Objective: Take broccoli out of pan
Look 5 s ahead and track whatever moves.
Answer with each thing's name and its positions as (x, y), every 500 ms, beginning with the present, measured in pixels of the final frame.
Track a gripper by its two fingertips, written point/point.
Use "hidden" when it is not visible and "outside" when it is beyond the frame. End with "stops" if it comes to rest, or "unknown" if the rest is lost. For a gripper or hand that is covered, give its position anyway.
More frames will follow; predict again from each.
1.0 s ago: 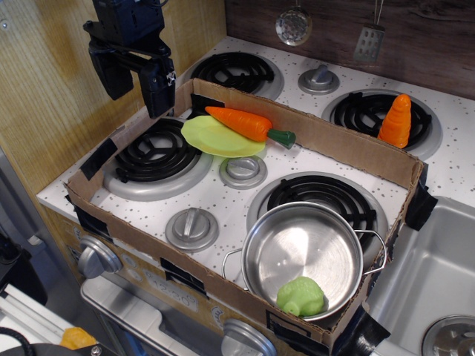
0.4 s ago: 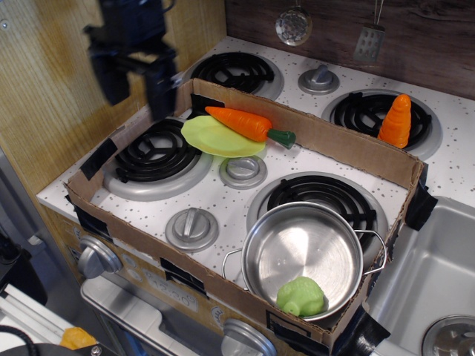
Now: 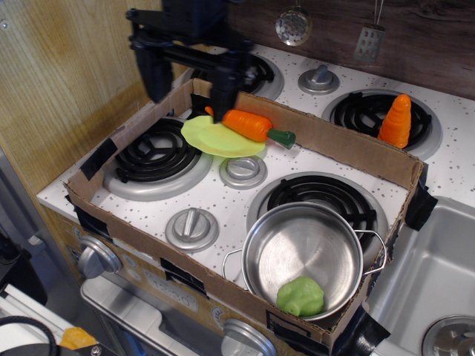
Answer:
green toy broccoli: (301, 297) (301, 297) (301, 297) (301, 297) (301, 297) (303, 298) (303, 298) (305, 277) (317, 141) (228, 106) (212, 159)
black robot gripper: (158, 101)/(220, 122) (223, 172)/(299, 184) (254, 225)/(329, 232) (265, 254)/(339, 261) (275, 286)/(350, 292) (271, 290)/(341, 297) (270, 297)/(338, 304) (275, 274)/(336, 284) (288, 137)/(352, 150) (209, 105)/(254, 117) (196, 154)/(235, 168)

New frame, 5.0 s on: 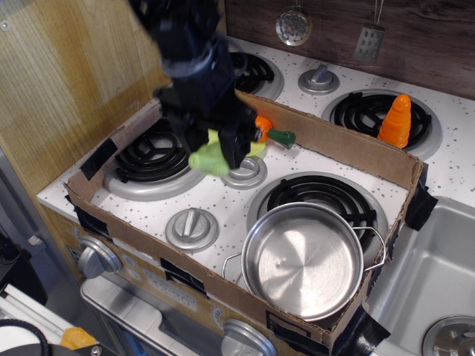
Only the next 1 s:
green toy broccoli: (212, 159) (226, 190) (224, 211)
black robot gripper: (196, 154)/(235, 168) (212, 173)/(246, 191) (201, 128)/(248, 158)

